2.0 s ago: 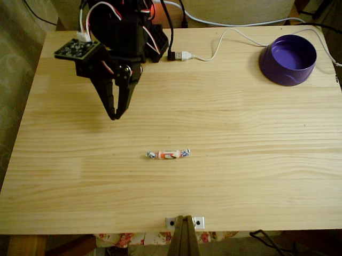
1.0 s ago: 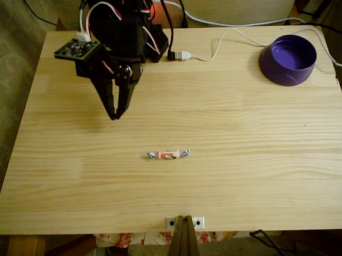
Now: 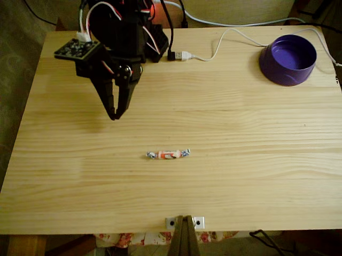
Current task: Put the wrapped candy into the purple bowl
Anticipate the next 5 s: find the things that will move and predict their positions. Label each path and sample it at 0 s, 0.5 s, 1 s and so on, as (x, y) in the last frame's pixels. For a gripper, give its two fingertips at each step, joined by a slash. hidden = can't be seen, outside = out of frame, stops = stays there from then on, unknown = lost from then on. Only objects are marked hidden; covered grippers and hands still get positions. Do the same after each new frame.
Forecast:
wrapped candy: (168, 155) (168, 155) (168, 155) (168, 155) (168, 155) (168, 155) (168, 155) (168, 155) (168, 156) (168, 158) (174, 151)
gripper: (117, 121)/(118, 121) (119, 121)/(121, 121) (109, 120)/(110, 120) (104, 133)/(105, 132) (128, 152)/(129, 151) (152, 153)/(155, 145) (164, 156)/(169, 140) (162, 165)/(166, 149) (163, 162)/(167, 149) (164, 161)/(166, 155) (165, 157)/(169, 151)

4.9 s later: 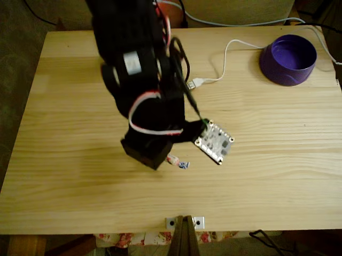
wrapped candy: (167, 157) (211, 117) (278, 44) (317, 18) (327, 21) (320, 29) (299, 50) hidden hidden (290, 59) (290, 59)
gripper: (162, 160)/(166, 154) (196, 126)/(202, 121) (269, 51)/(272, 44) (316, 26)/(316, 20) (327, 27)/(325, 22) (317, 36)/(315, 31) (317, 37)/(314, 27) (325, 53)/(325, 52) (225, 141)/(226, 140) (108, 136)/(108, 136) (109, 116)/(109, 116)

